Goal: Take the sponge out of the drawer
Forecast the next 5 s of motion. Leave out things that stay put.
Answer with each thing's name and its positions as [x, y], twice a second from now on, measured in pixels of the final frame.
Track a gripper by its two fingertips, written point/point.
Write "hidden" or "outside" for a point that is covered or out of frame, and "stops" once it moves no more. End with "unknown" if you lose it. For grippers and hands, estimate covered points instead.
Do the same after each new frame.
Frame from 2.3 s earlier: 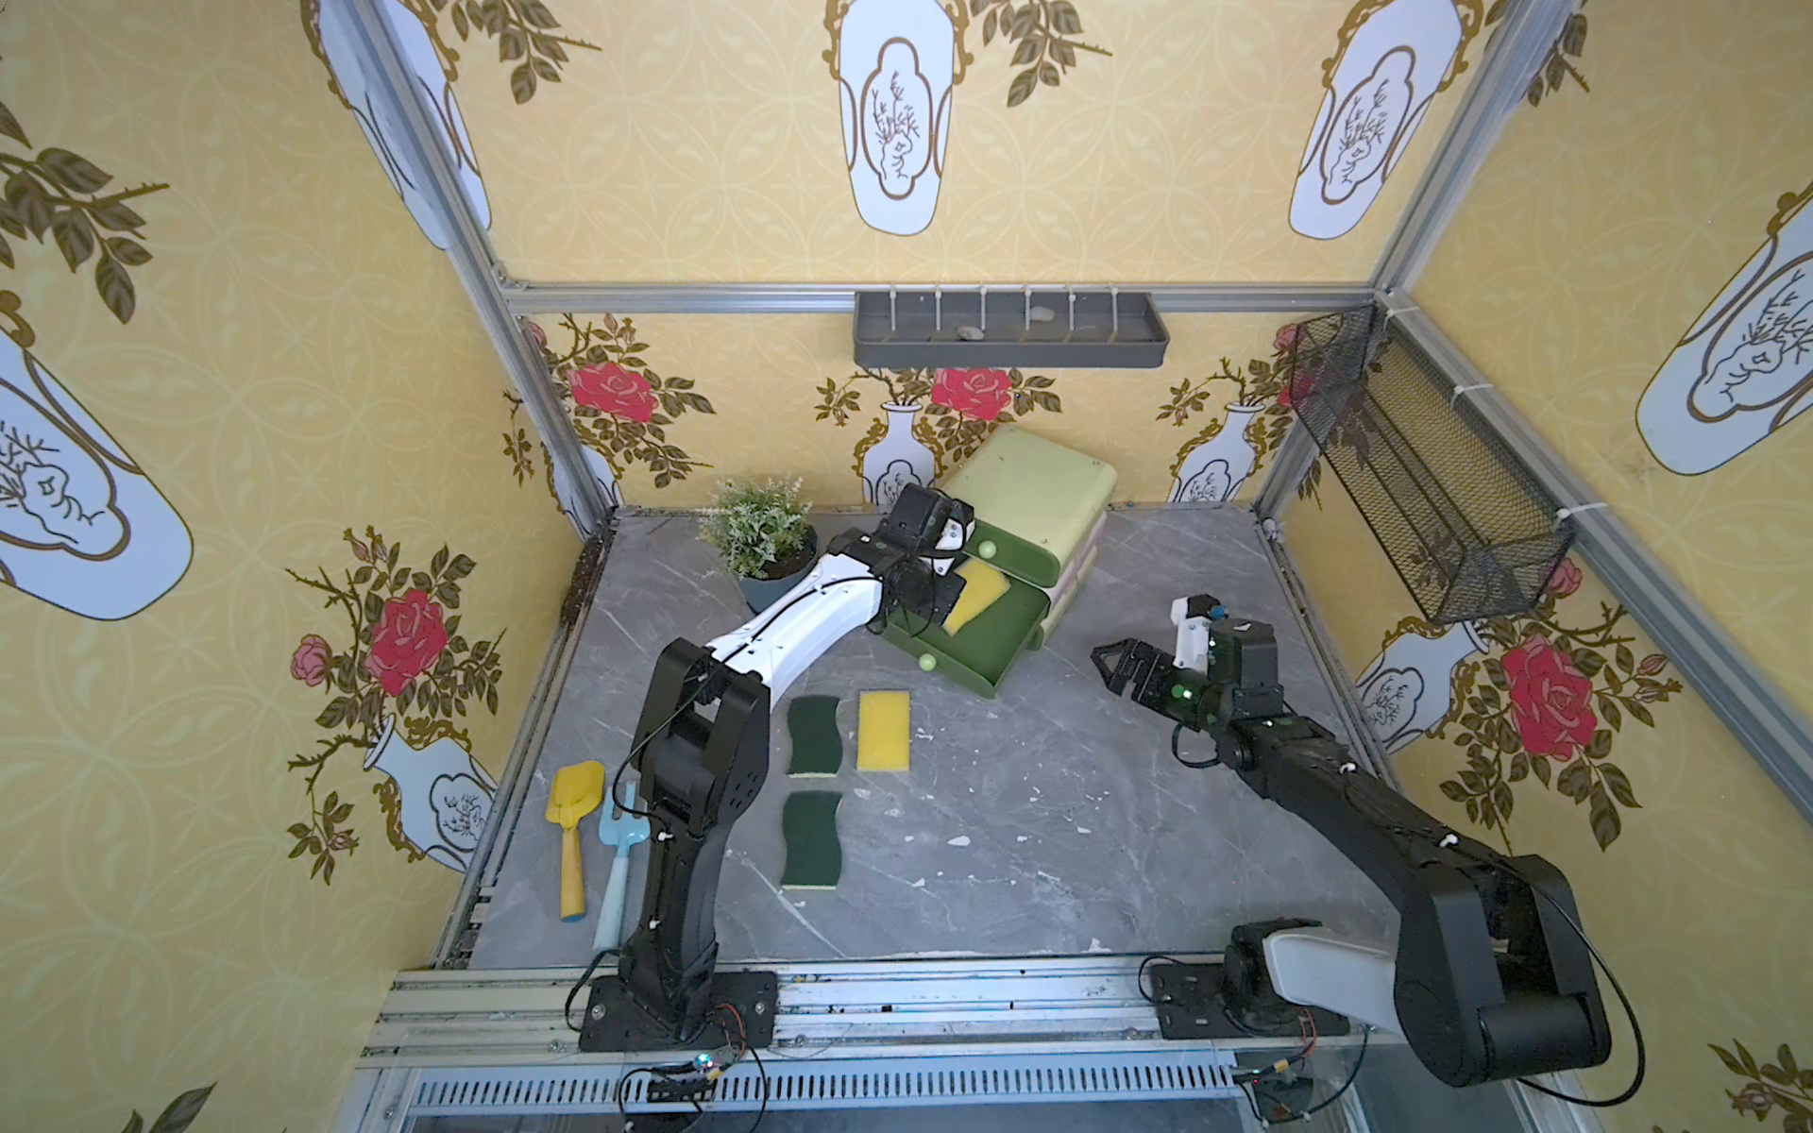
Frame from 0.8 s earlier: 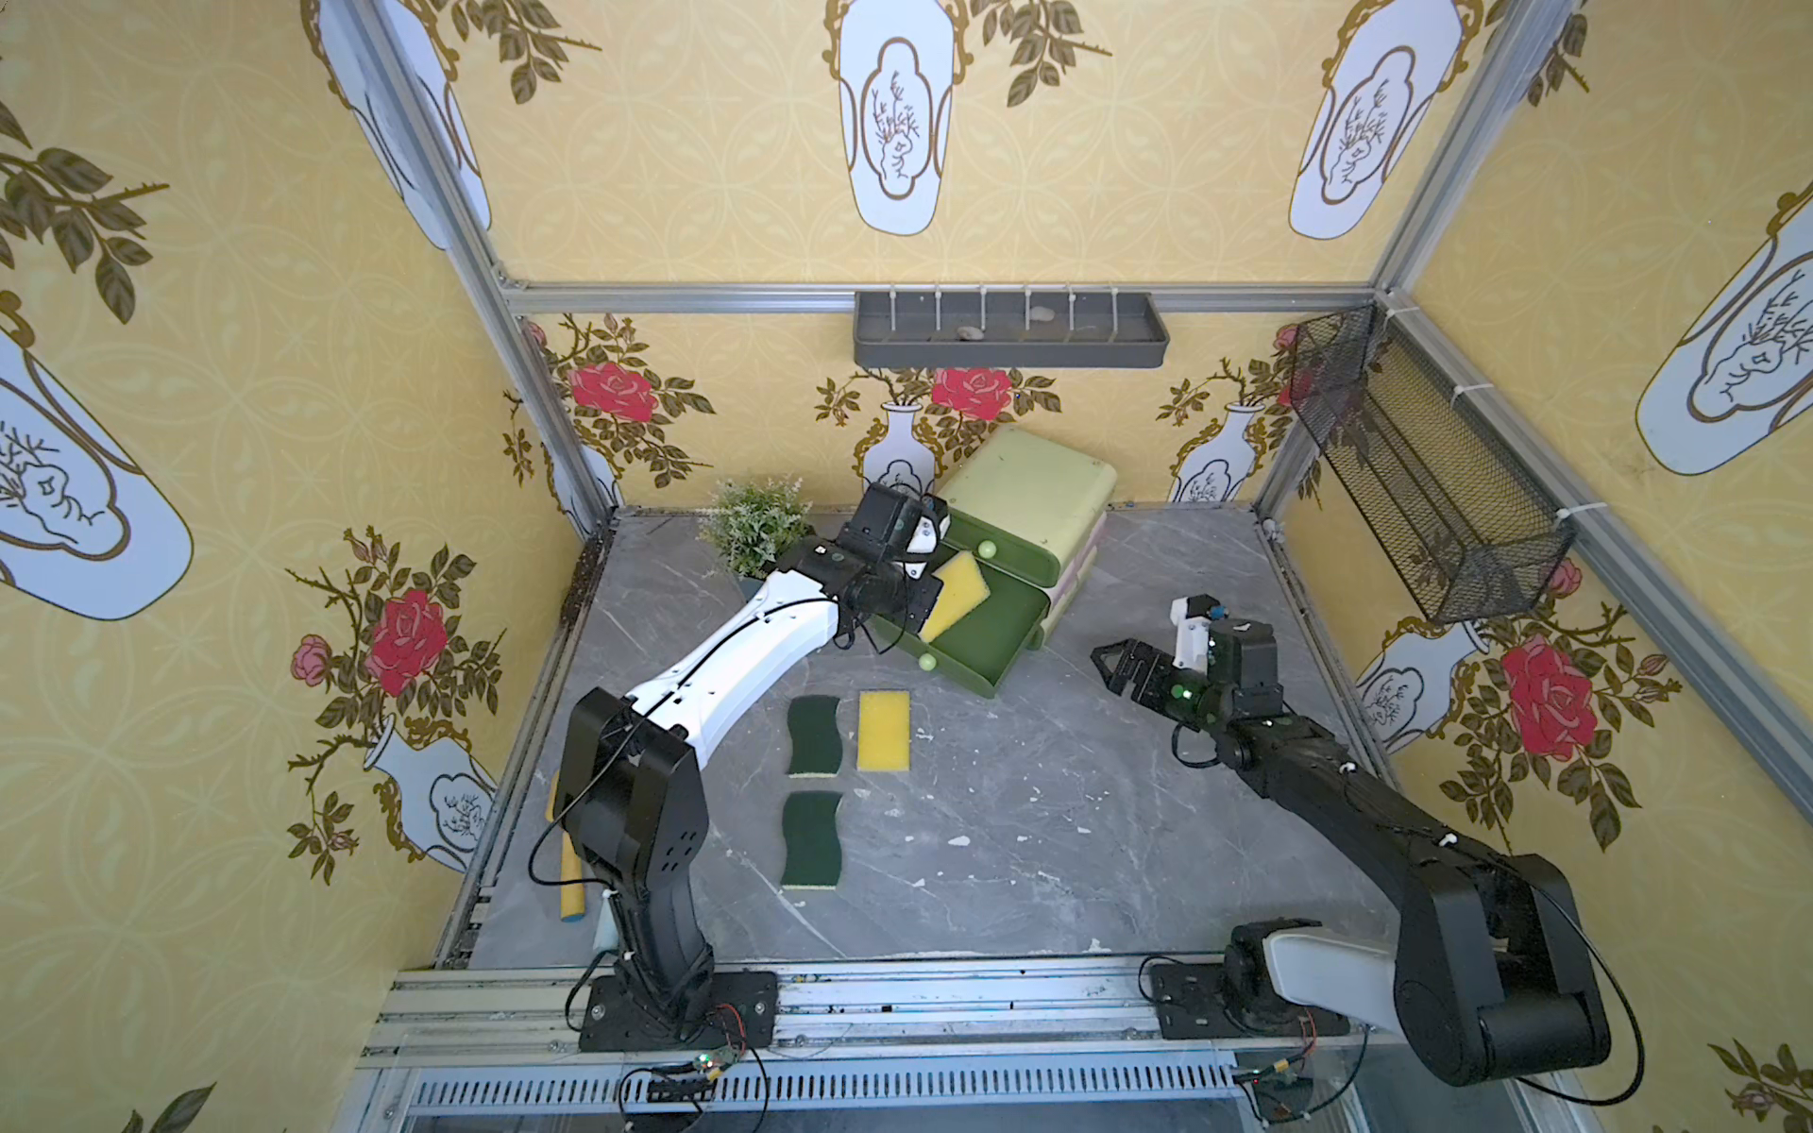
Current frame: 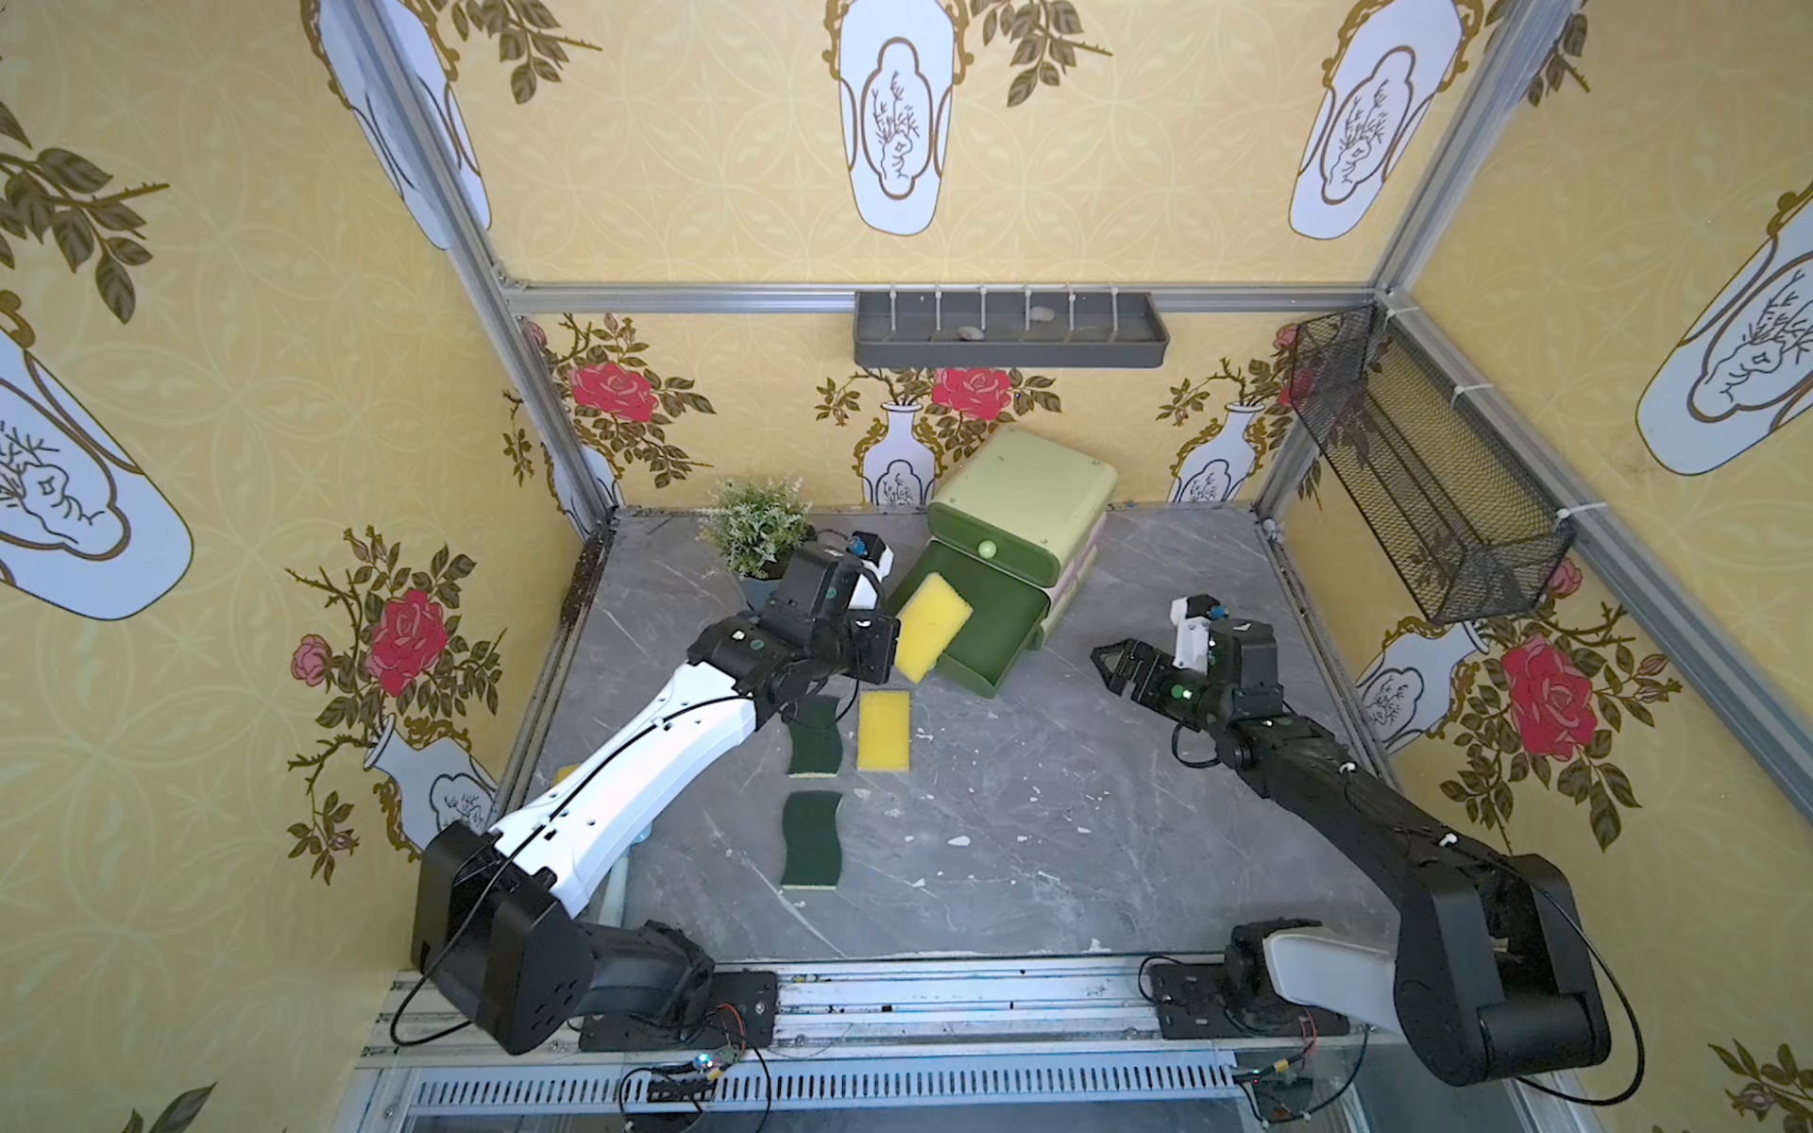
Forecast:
yellow sponge: [926, 626] [918, 674] [941, 671] [948, 673] [955, 674] [955, 679] [948, 702] [910, 779] [878, 836] stops
robot's left gripper: [889, 637]/[891, 637] [878, 693]/[881, 693] [900, 695]/[902, 695] [910, 695]/[912, 695] [914, 700]/[916, 700] [915, 700]/[921, 700] [868, 650]/[931, 653] [805, 613]/[877, 623] [788, 614]/[862, 629] stops
robot's right gripper: [1095, 653]/[1142, 676] [1084, 654]/[1127, 673] [996, 674]/[1019, 683] [961, 679]/[977, 691] [954, 677]/[960, 683] [955, 676]/[958, 679] [953, 696]/[956, 698] [902, 794]/[908, 796] [875, 835]/[883, 838] [876, 832]/[887, 836] [876, 836]/[900, 843]

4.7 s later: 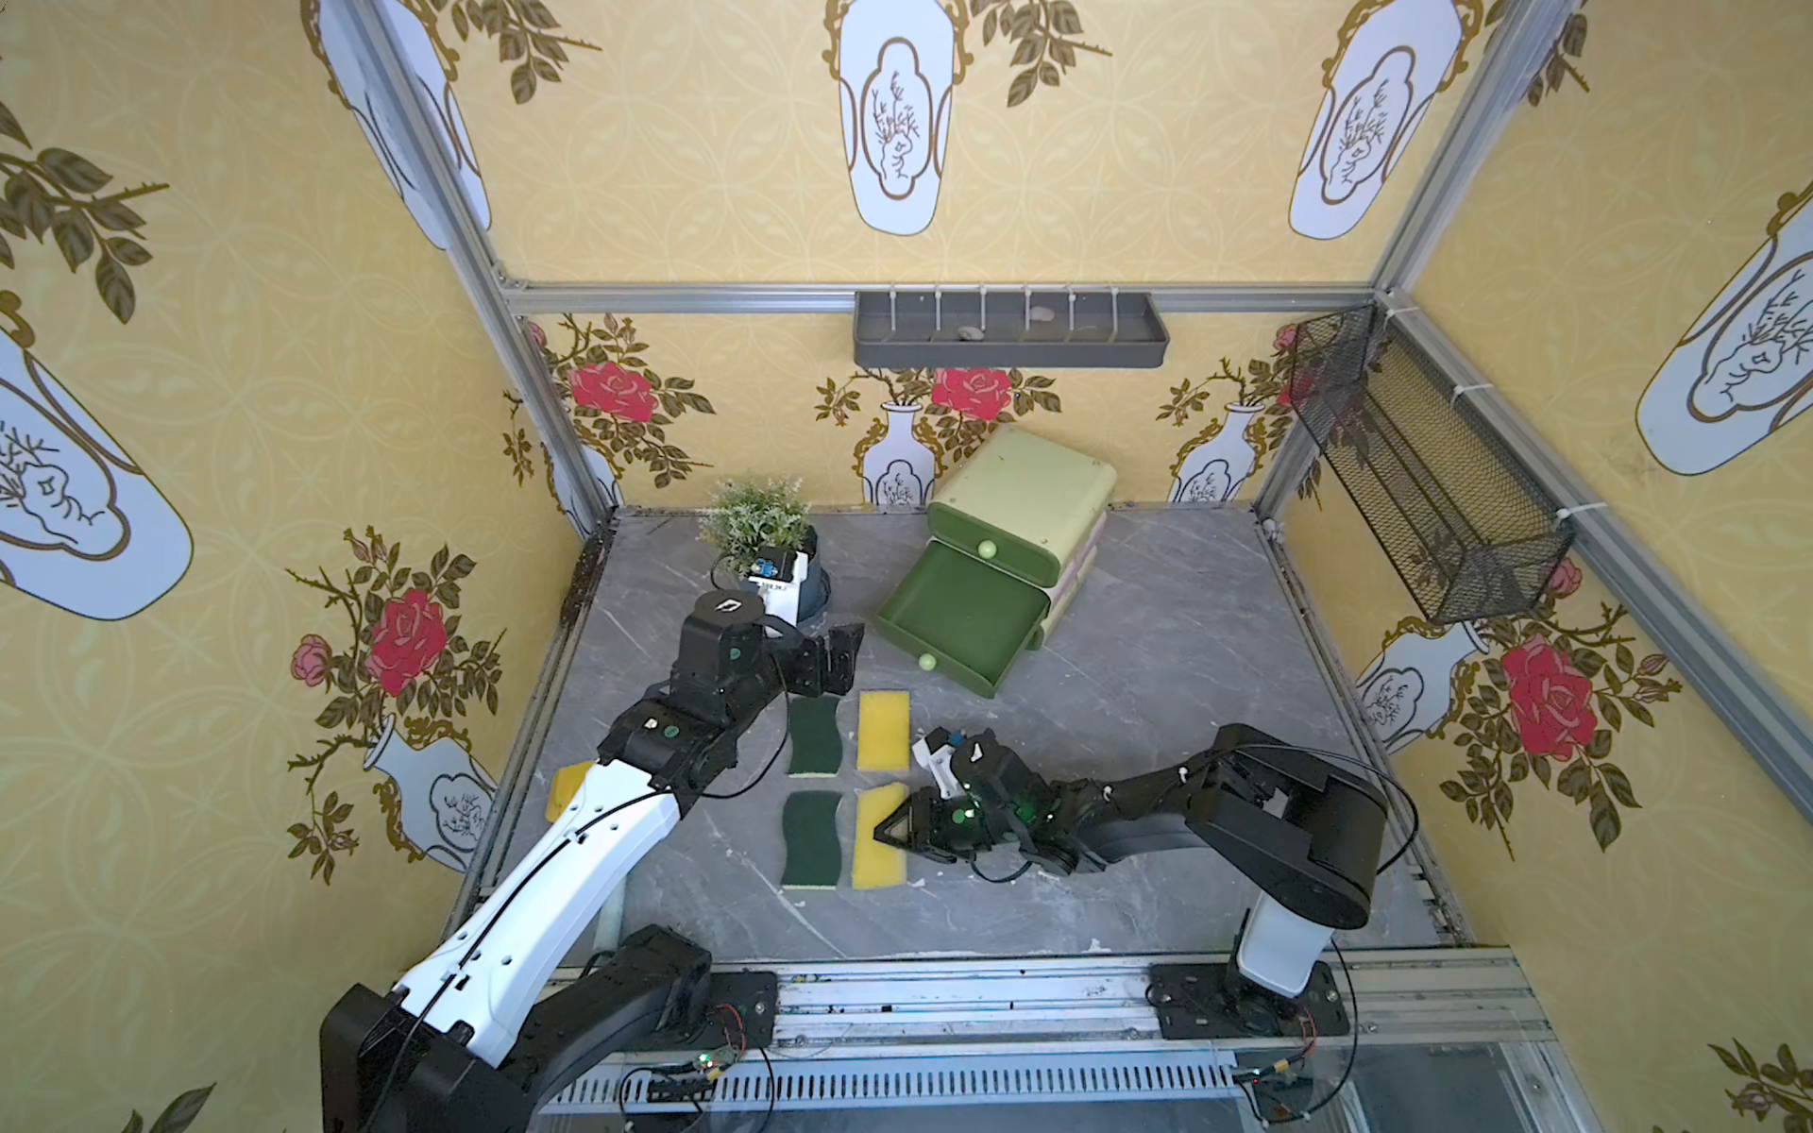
green drawer with round knob: [963, 617] [963, 617] [963, 617] [963, 617] [963, 617] [963, 617] [963, 617] [963, 617] [964, 611] [972, 594] [983, 578]
robot's left gripper: [787, 613]/[860, 629] [787, 614]/[861, 629] [789, 614]/[862, 630] [789, 614]/[862, 630] [789, 614]/[863, 630] [808, 628]/[878, 638] [876, 681]/[906, 660] [916, 676]/[927, 659] [925, 644]/[929, 637] [935, 612]/[936, 611] [948, 584]/[949, 582]
robot's right gripper: [875, 834]/[889, 840] [873, 835]/[903, 843] [869, 833]/[914, 839] [859, 834]/[904, 838] [869, 835]/[915, 840] [901, 781]/[953, 785] [1021, 679]/[1071, 692] [1074, 671]/[1116, 688] stops

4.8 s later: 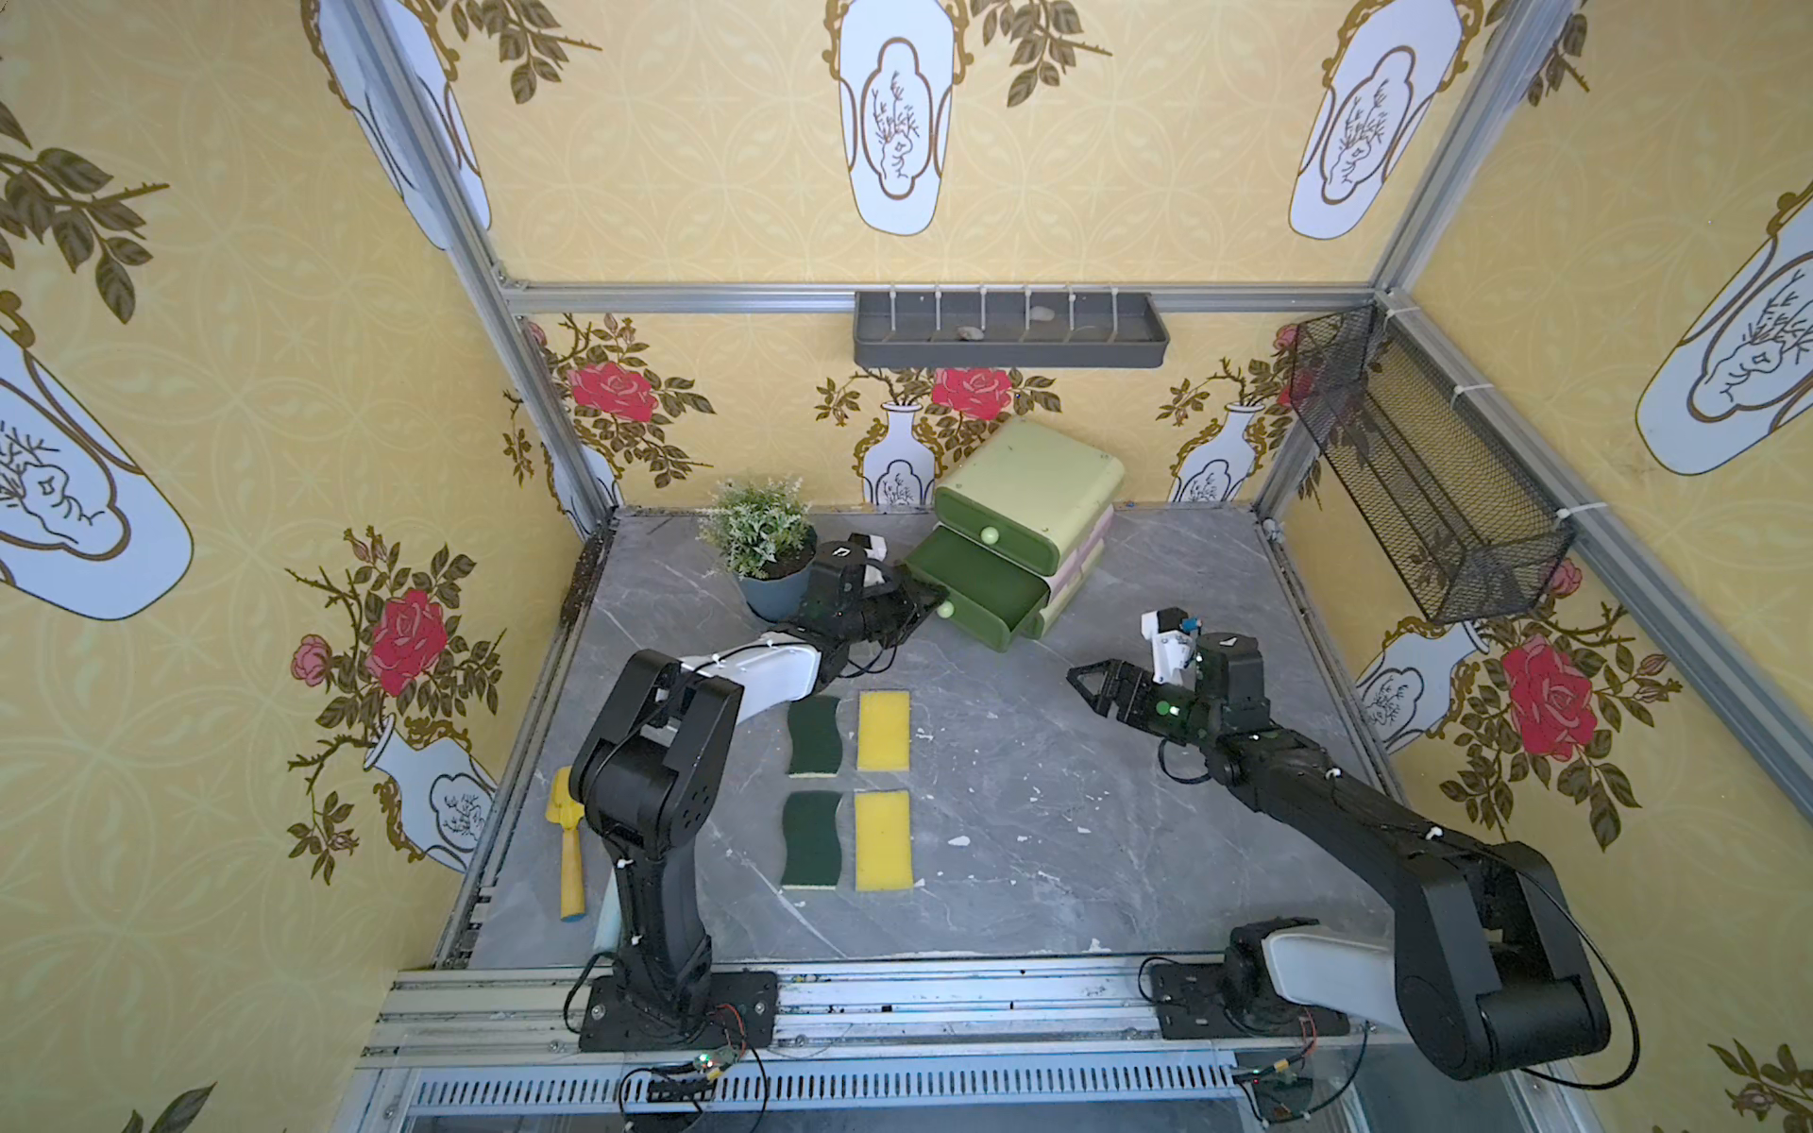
green drawer with round knob: [977, 583] [995, 568] [1011, 554] stops
robot's left gripper: [943, 592]/[944, 590] [956, 567]/[957, 566] [964, 548]/[965, 547] [986, 546]/[987, 544] [992, 569]/[997, 564] [916, 572]/[955, 563] [841, 619]/[906, 631] [888, 629]/[943, 641] [945, 611]/[989, 607] [972, 625]/[986, 595] [981, 621]/[987, 591]
robot's right gripper: [1070, 674]/[1107, 689] [1069, 674]/[1106, 690] [1069, 676]/[1105, 692] [1070, 675]/[1107, 691] [1077, 674]/[1116, 691] [1082, 670]/[1124, 688] [1062, 619]/[1111, 631] [1066, 627]/[1118, 634] [1088, 638]/[1142, 648] stops

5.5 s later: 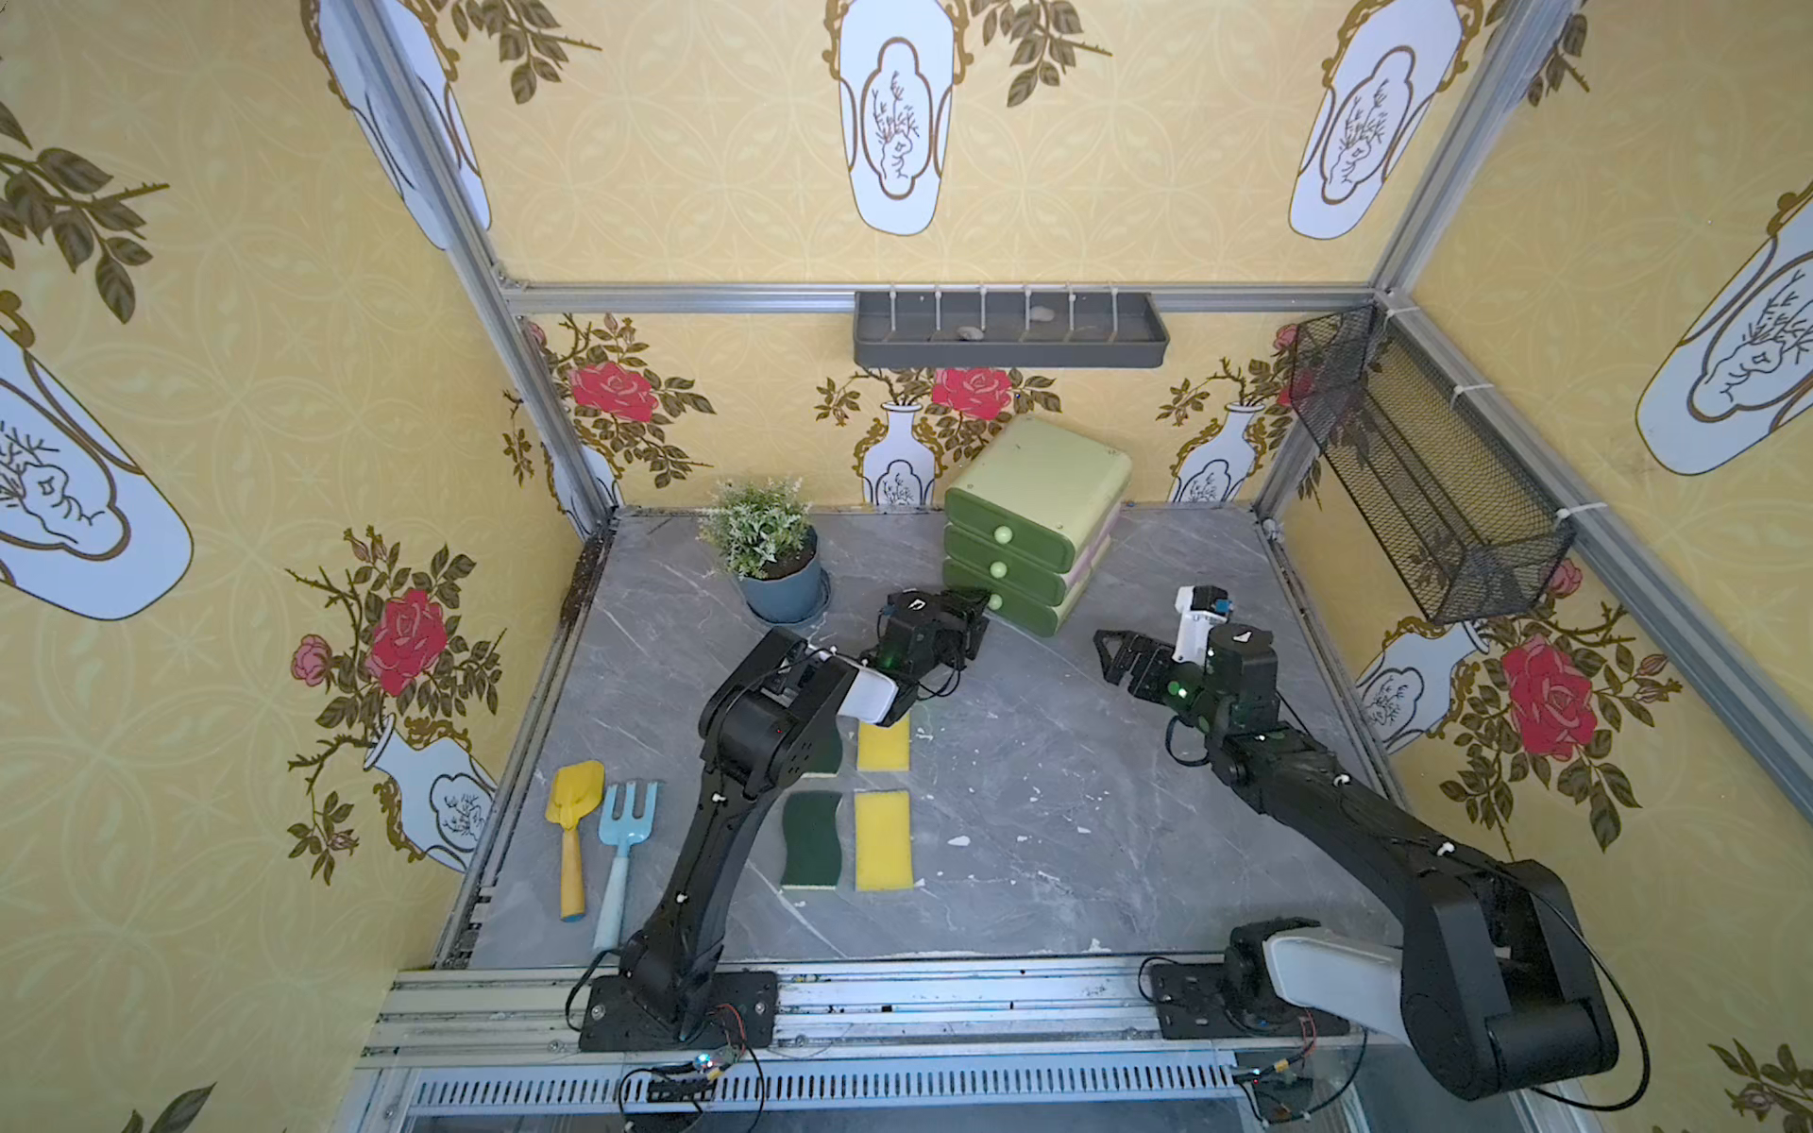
green drawer with round knob: [1017, 578] [1017, 578] [1017, 578] [1016, 580] [1015, 582] [1013, 586] [1011, 589] [1011, 589] [1007, 596] [999, 604] [993, 613]
robot's left gripper: [985, 619]/[988, 592] [986, 619]/[987, 597] [989, 615]/[990, 594] [994, 611]/[994, 592] [996, 606]/[996, 592] [987, 617]/[987, 603] [987, 618]/[986, 604] [987, 619]/[986, 605] [985, 623]/[984, 609] [978, 632]/[978, 619] [974, 646]/[974, 633]
robot's right gripper: [1098, 635]/[1149, 652] [1097, 635]/[1148, 652] [1096, 635]/[1147, 652] [1096, 634]/[1146, 652] [1094, 636]/[1145, 653] [1093, 637]/[1144, 654] [1058, 633]/[1107, 646] [1042, 610]/[1095, 624] [1053, 595]/[1104, 611] stops

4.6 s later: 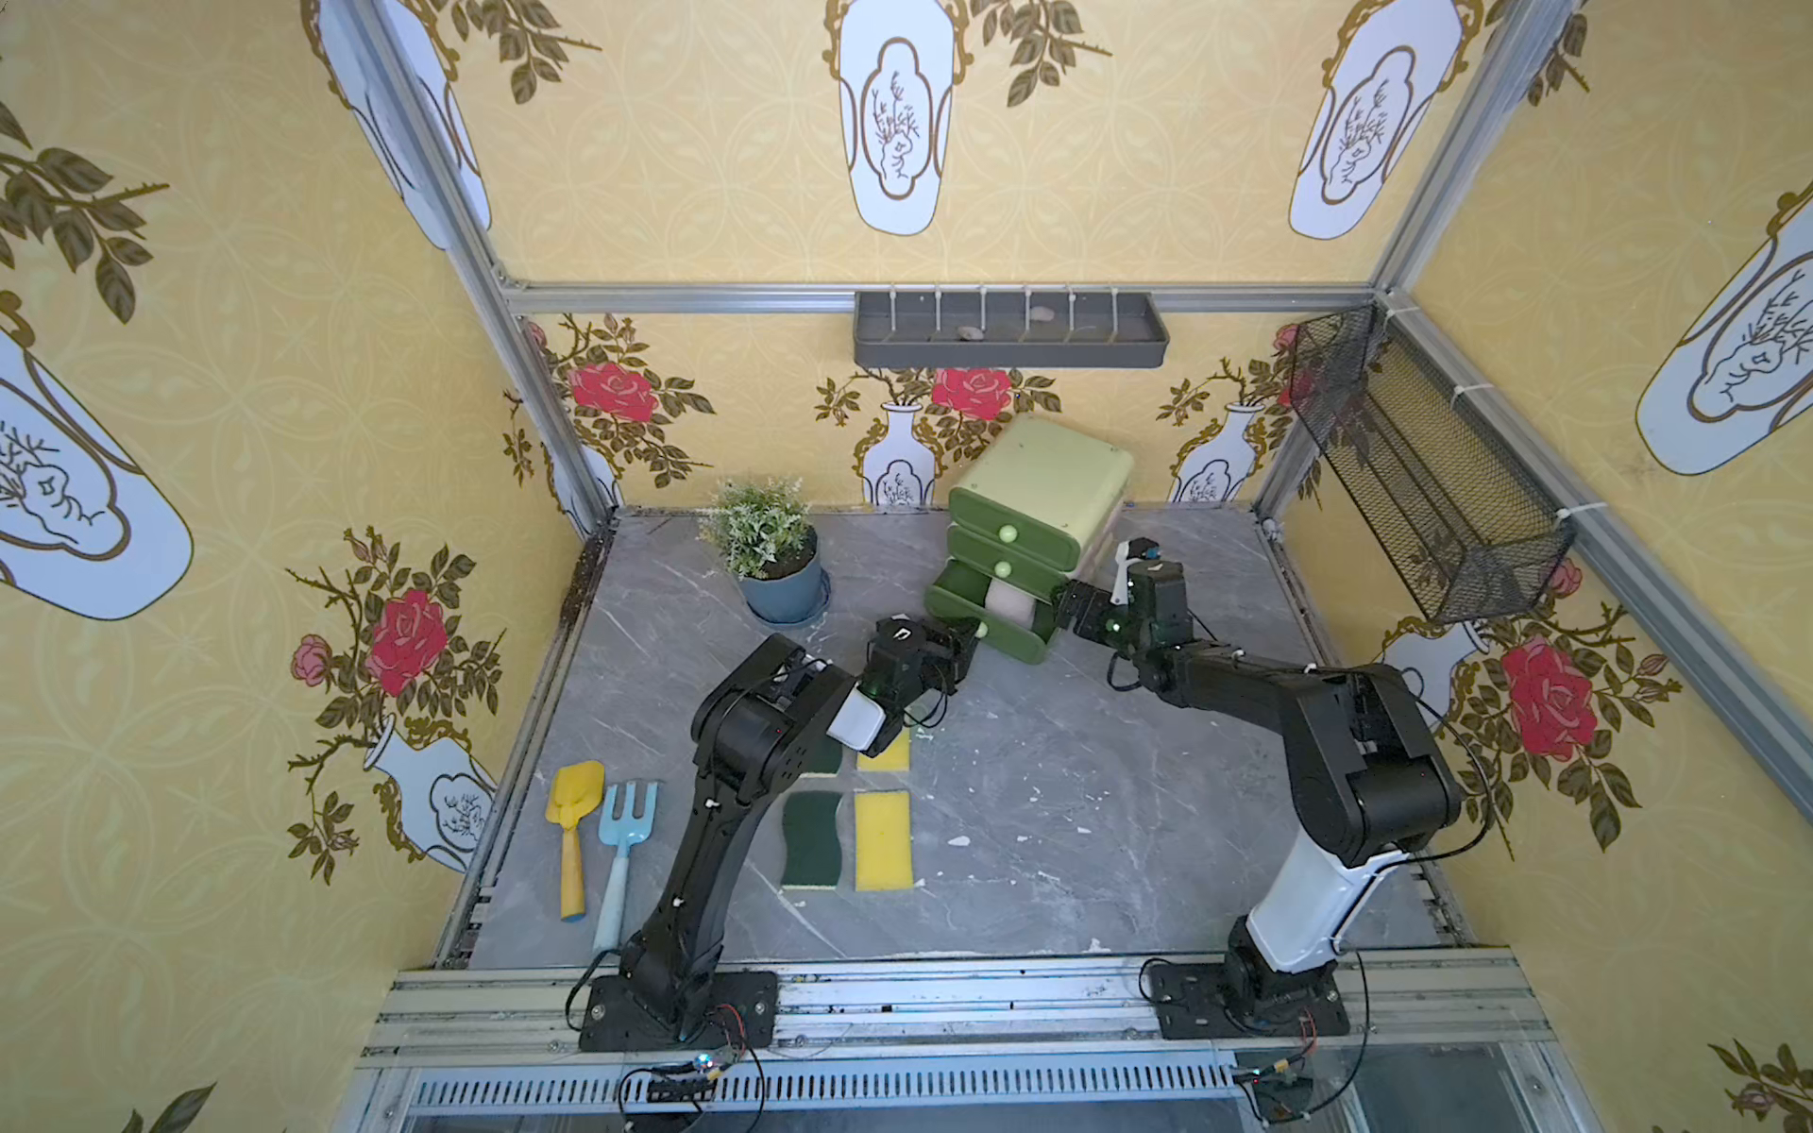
robot's left gripper: [977, 635]/[978, 622] [973, 648]/[973, 634] [972, 655]/[972, 642] [969, 661]/[970, 648] [972, 656]/[974, 631] [964, 664]/[970, 633] [944, 649]/[963, 616] [901, 600]/[961, 592] [852, 610]/[927, 638] [849, 595]/[926, 626] [848, 587]/[925, 621]
robot's right gripper: [1055, 592]/[1106, 610] [1053, 595]/[1104, 614] [1051, 601]/[1100, 621] [1049, 604]/[1098, 624] [1047, 603]/[1095, 622] [1047, 606]/[1095, 624] [1047, 606]/[1096, 625] [1051, 594]/[1099, 615] [1044, 596]/[1085, 619] [1036, 605]/[1066, 624] [1004, 621]/[1034, 638]

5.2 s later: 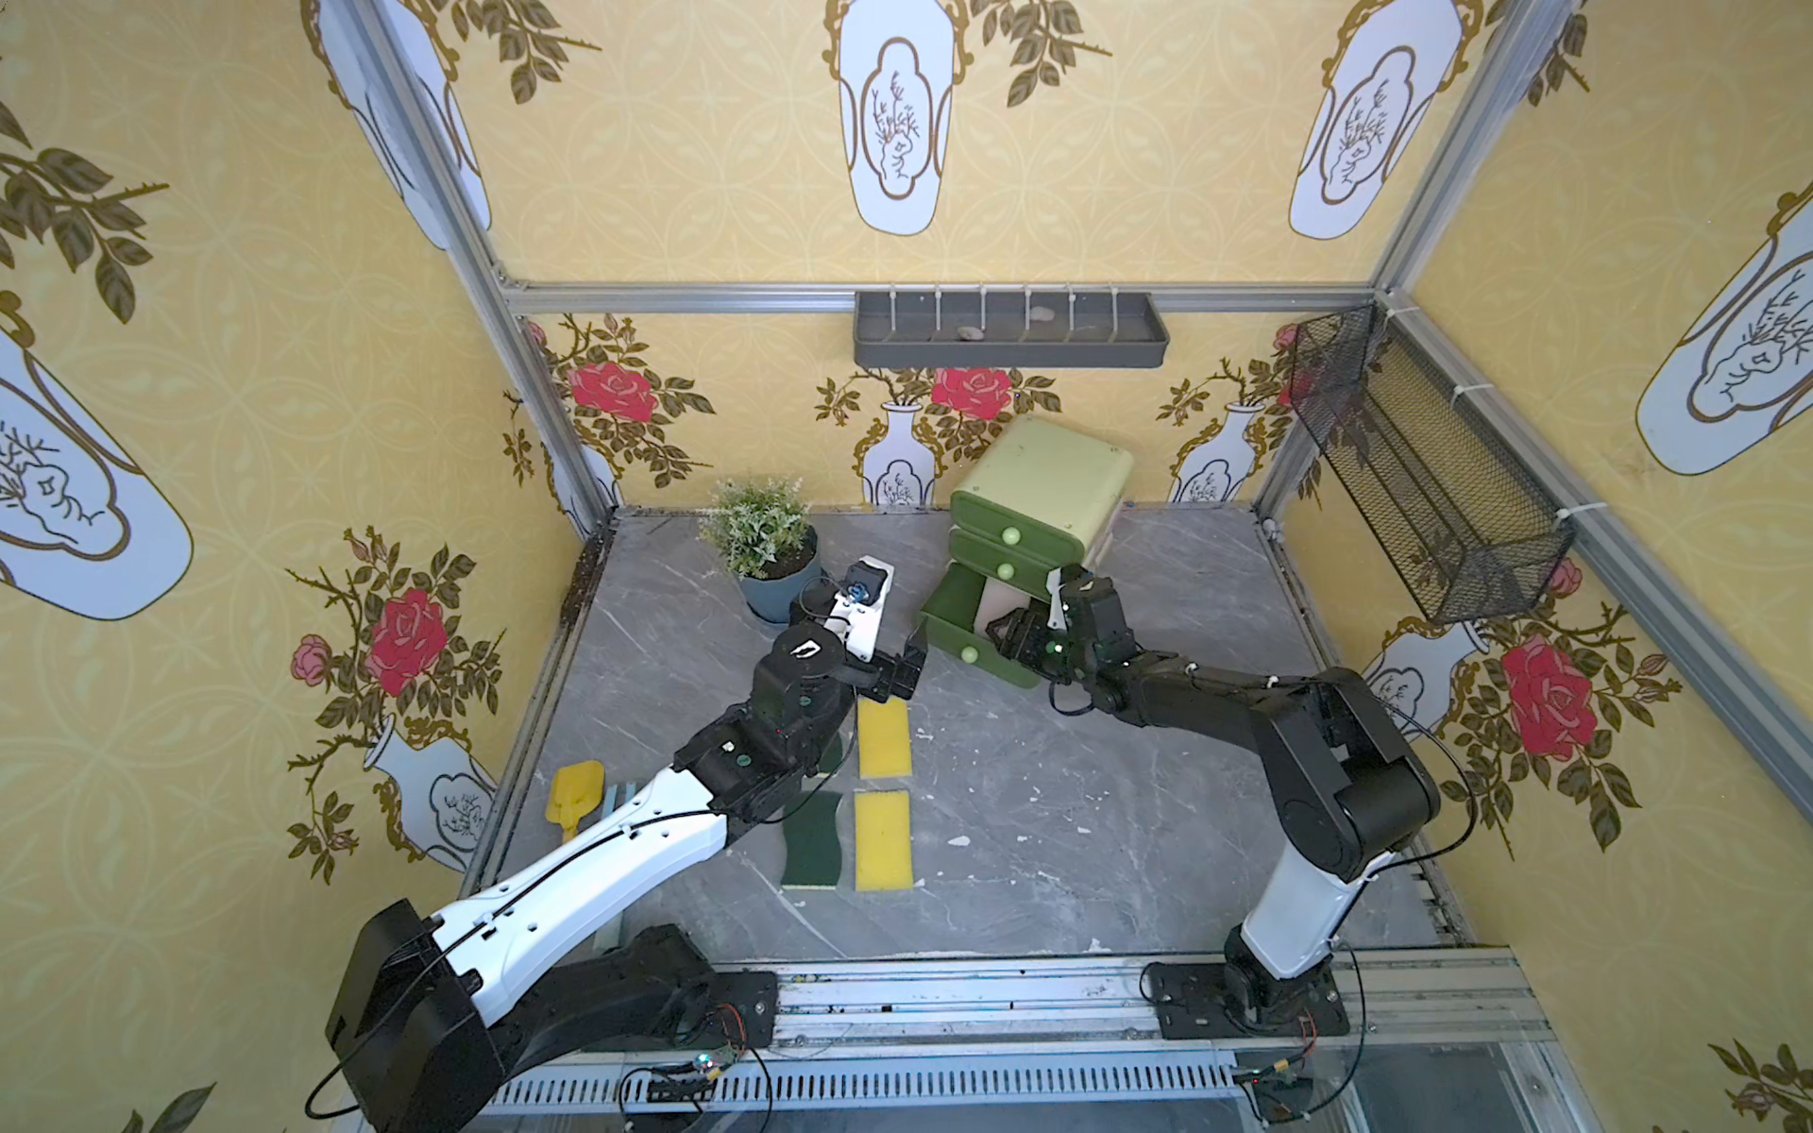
pale pink sponge: [1003, 615] [992, 615] [992, 615] [992, 615] [992, 615] [992, 614] [994, 612] [992, 612] [977, 612] [961, 635] [943, 674]
robot's right gripper: [988, 627]/[1019, 643] [967, 637]/[999, 653] [979, 629]/[1011, 646] [987, 630]/[1015, 647] [989, 628]/[1010, 642] [993, 634]/[1002, 640] [1000, 634]/[1002, 635] [996, 625]/[998, 626] [986, 629]/[987, 630] [968, 642]/[969, 643] [961, 699]/[963, 699]

